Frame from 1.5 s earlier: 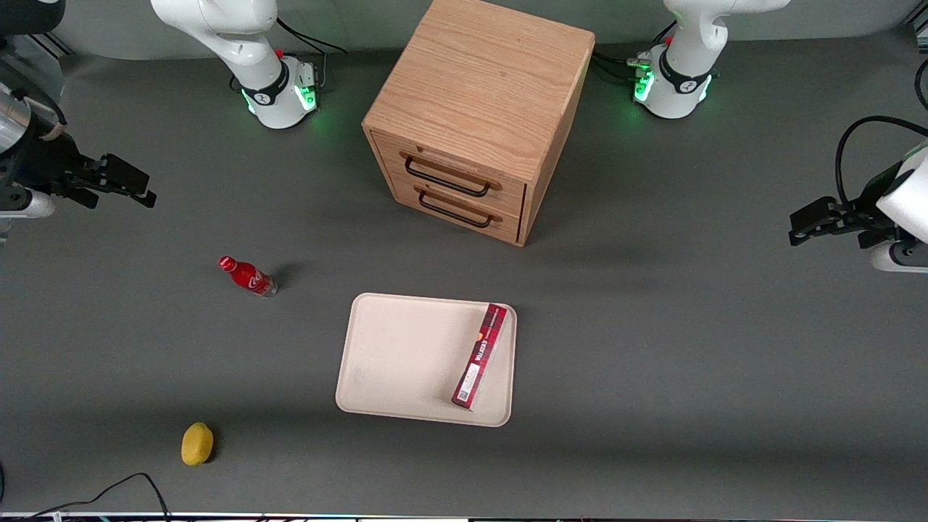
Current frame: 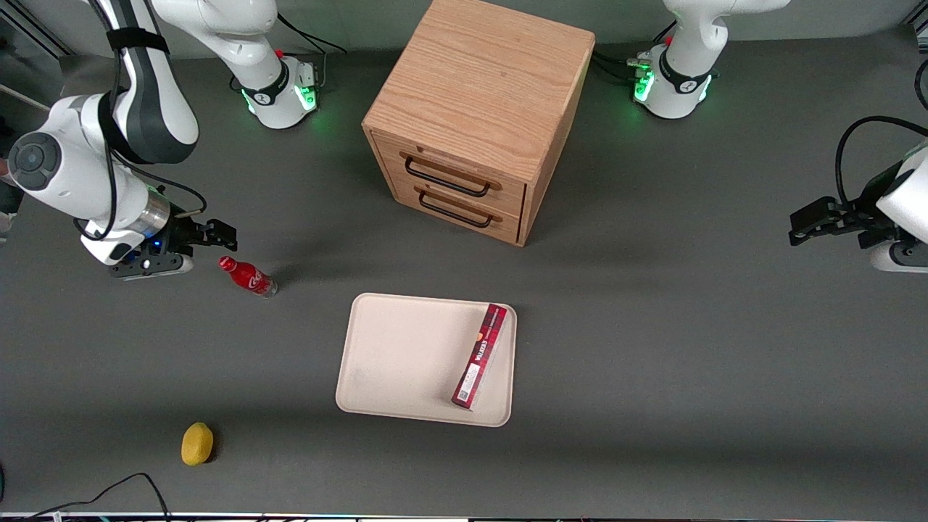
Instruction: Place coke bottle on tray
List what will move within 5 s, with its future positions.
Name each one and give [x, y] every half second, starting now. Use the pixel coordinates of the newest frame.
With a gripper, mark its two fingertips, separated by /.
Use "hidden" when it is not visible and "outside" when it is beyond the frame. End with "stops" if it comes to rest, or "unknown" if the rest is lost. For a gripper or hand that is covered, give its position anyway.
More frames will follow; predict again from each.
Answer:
red coke bottle: [249, 277] [249, 277] [249, 277] [244, 273] [203, 261] [164, 267] [195, 298] [258, 332] [321, 367] [354, 384] [354, 384]
left gripper: [235, 248]/[235, 233] [234, 257]/[236, 243] [232, 266]/[237, 253] [225, 266]/[231, 254] [181, 253]/[186, 242] [138, 260]/[142, 249] [171, 295]/[176, 284] [242, 331]/[247, 320] [313, 368]/[319, 356] [335, 366]/[340, 354] [304, 324]/[308, 312]

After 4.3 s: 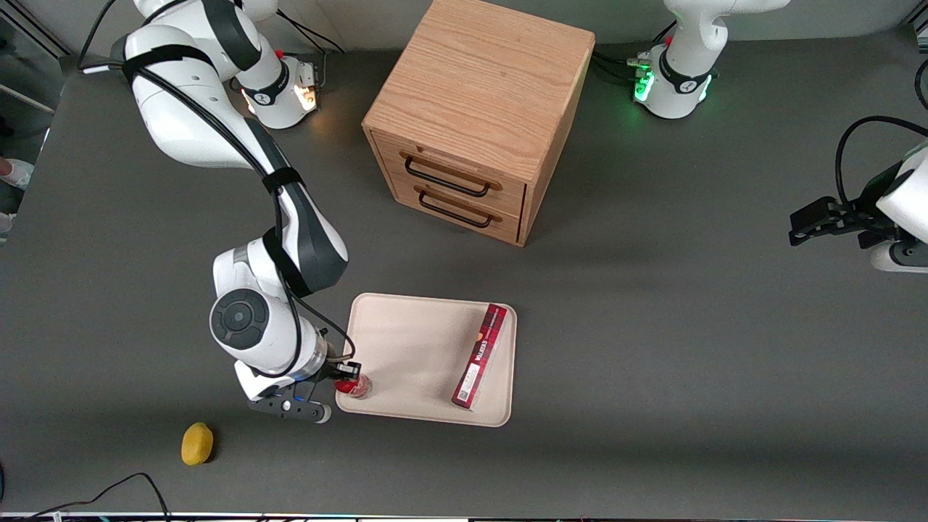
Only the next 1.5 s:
left gripper: [349, 387]/[355, 374] [319, 345]/[323, 333] [286, 301]/[289, 289] [211, 226]/[213, 215]

